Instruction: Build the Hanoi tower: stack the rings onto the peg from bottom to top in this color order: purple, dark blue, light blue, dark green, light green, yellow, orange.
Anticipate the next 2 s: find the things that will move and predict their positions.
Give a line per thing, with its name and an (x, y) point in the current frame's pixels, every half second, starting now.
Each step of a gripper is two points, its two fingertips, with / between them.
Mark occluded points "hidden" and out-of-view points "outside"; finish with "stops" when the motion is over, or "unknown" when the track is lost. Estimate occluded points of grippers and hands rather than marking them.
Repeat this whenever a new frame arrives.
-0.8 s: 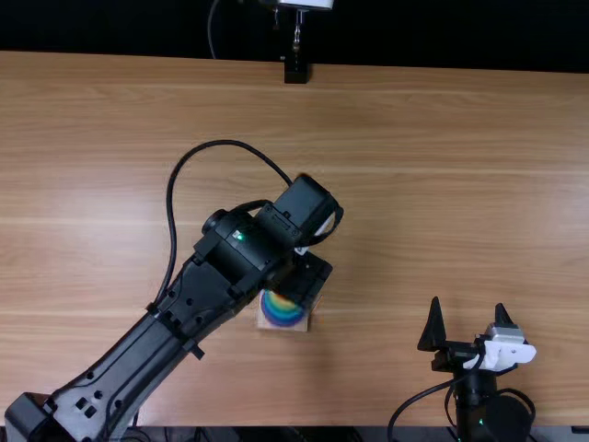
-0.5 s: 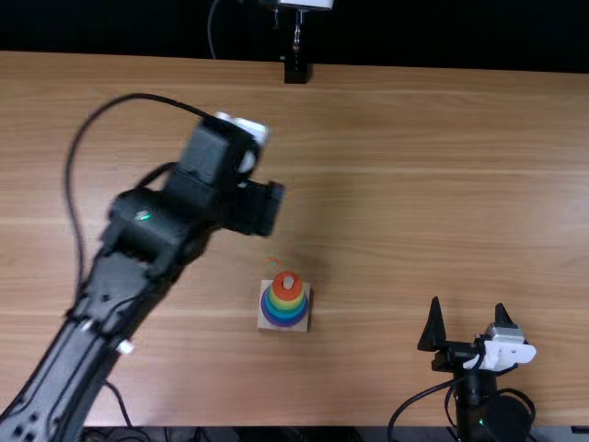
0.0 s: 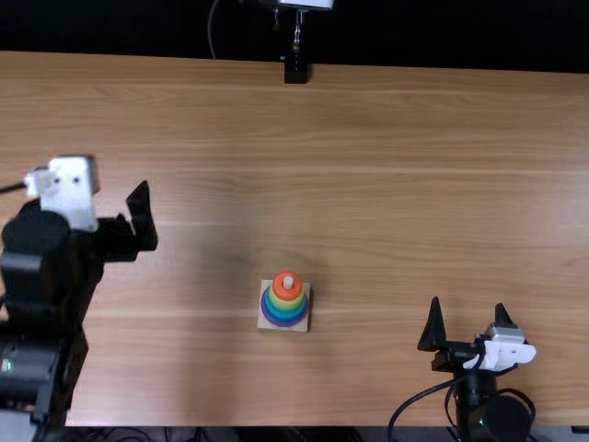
robot's left gripper: (78, 187)/(148, 184) (82, 267)/(146, 266) (89, 291)/(150, 292) (90, 293)/(151, 293) (99, 289)/(162, 299)

